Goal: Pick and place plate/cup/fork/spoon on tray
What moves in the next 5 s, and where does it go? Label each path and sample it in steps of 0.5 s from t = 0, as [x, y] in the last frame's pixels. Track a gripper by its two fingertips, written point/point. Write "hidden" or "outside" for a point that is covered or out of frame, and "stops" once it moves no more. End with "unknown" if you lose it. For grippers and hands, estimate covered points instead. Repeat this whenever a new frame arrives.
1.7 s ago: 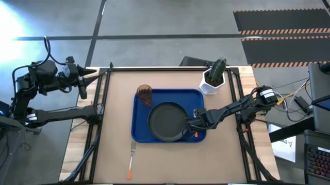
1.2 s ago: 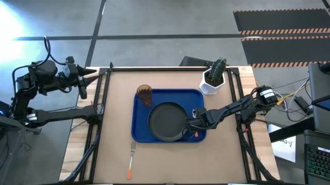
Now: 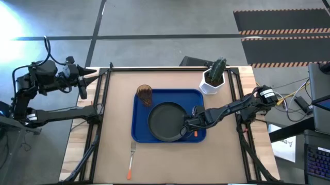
dark round plate: [168, 121] [165, 121] [163, 121] [160, 121] stops
left gripper: [97, 70]/[99, 76] [97, 70]/[99, 76] [97, 70]/[99, 76] [97, 70]/[99, 76] [97, 72]/[99, 77] [101, 80]/[102, 84] [111, 93]/[112, 96] [119, 104]/[119, 106] [129, 127]/[128, 129] [132, 146]/[130, 148] [131, 156]/[129, 158]
right gripper: [194, 125]/[196, 125] [189, 125]/[194, 125] [184, 125]/[192, 125] [181, 125]/[191, 125] [181, 125]/[191, 125] [180, 121]/[190, 120] [179, 108]/[185, 105] [194, 89]/[197, 87] [201, 83]/[202, 82] stops

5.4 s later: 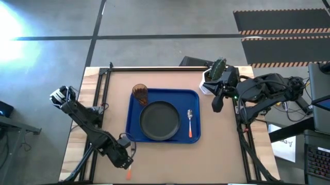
orange-handled fork: [131, 160] [131, 160] [131, 160] [131, 160] [131, 160] [131, 160] [135, 156] [143, 146] [154, 133] [170, 109] [187, 115]
left gripper: [131, 159]/[129, 161] [134, 159]/[128, 161] [135, 160]/[128, 160] [135, 160]/[129, 160] [134, 160]/[129, 160] [133, 159]/[130, 159] [136, 156]/[134, 156] [145, 146]/[143, 146] [155, 134]/[153, 134] [171, 112]/[169, 112] [188, 116]/[185, 116]

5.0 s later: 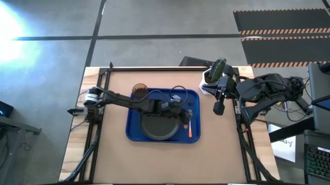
orange-handled fork: [188, 115] [188, 116] [187, 115] [187, 117] [186, 118] [186, 118] [186, 119] [185, 120] stops
left gripper: [189, 116]/[187, 116] [189, 117]/[187, 117] [188, 117]/[186, 117] [187, 118]/[185, 118] [187, 120]/[185, 120] [187, 120]/[185, 120] [186, 121]/[184, 121] [186, 122]/[184, 122] stops

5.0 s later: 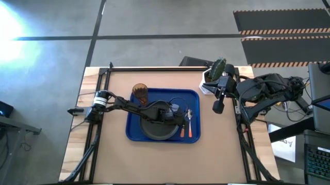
left gripper: [185, 124]/[183, 124] [185, 123]/[183, 123] [186, 123]/[182, 123] [189, 118]/[186, 119] [166, 90]/[168, 95] [140, 93]/[140, 97] [111, 92]/[111, 96] [96, 99]/[94, 103] [92, 104]/[89, 108] [94, 106]/[91, 110] [101, 109]/[99, 113]
right gripper: [202, 85]/[203, 84] [202, 85]/[203, 84] [202, 85]/[203, 84] [202, 85]/[203, 84] [202, 86]/[203, 84] [201, 92]/[201, 91] [206, 96]/[206, 94] [230, 98]/[230, 95] [246, 96]/[247, 94] [243, 101]/[243, 99] [233, 110]/[233, 108]

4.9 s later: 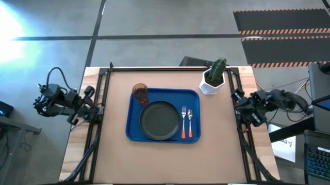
left gripper: [98, 108]/[96, 112] [111, 113]/[109, 116] [122, 116]/[120, 119] [128, 111]/[127, 114] [130, 105]/[130, 108] [130, 103]/[130, 107] [129, 100]/[130, 103] [127, 91]/[128, 94] stops
right gripper: [235, 109]/[235, 107] [228, 114]/[228, 112] [228, 114]/[227, 112] [222, 111]/[222, 110] [215, 106]/[215, 105] [212, 107]/[212, 105] [212, 110]/[212, 108] [214, 107]/[214, 105] [213, 107]/[213, 106] stops

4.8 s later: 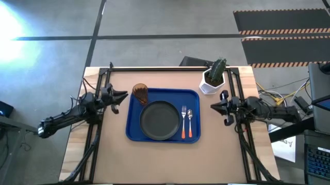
left gripper: [127, 91]/[128, 95] [129, 95]/[130, 98] [131, 98]/[131, 101] [131, 98]/[131, 101] [121, 91]/[121, 95] [108, 85]/[107, 88] [101, 85]/[100, 88] [102, 86]/[101, 89] [103, 87]/[102, 91] [104, 89]/[103, 93] [104, 90]/[103, 93]
right gripper: [210, 107]/[210, 105] [210, 107]/[210, 106] [209, 108]/[209, 106] [211, 106]/[211, 104] [222, 99]/[223, 97] [217, 94]/[217, 92] [199, 84]/[200, 80] [176, 81]/[178, 77] [169, 80]/[171, 76] [167, 85]/[169, 79] [166, 88]/[167, 82]

